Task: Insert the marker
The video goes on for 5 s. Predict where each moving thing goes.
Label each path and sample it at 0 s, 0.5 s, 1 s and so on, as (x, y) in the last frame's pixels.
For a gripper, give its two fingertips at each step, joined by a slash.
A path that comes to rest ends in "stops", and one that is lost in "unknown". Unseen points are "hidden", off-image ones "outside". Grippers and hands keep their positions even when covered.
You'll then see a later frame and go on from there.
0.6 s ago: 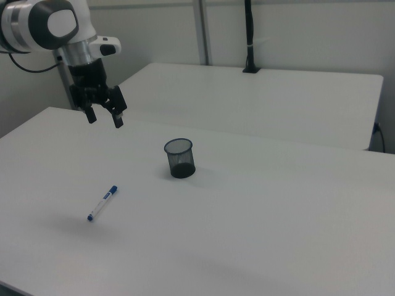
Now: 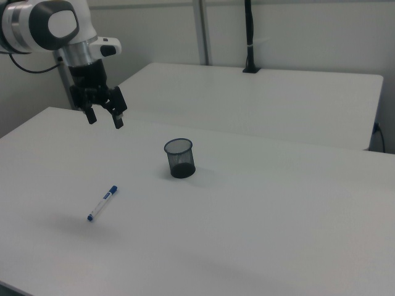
blue and white marker: (102, 203) (102, 203) (102, 203) (102, 203) (102, 203) (104, 202) (124, 174) (148, 140) (166, 133) (182, 135) (182, 146)
gripper: (120, 127)/(96, 123) (121, 146)/(96, 142) (118, 171)/(93, 168) (122, 187)/(104, 184) (115, 197)/(104, 195) (112, 197)/(108, 196) (130, 169)/(126, 169) (154, 132)/(150, 131) (184, 111)/(179, 109) (189, 114)/(185, 112) (193, 119)/(179, 116)

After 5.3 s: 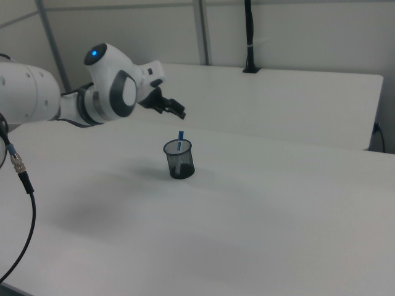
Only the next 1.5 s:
gripper: (184, 117)/(164, 112) (152, 114)/(133, 111) (128, 120)/(104, 118) (130, 123)/(105, 121)

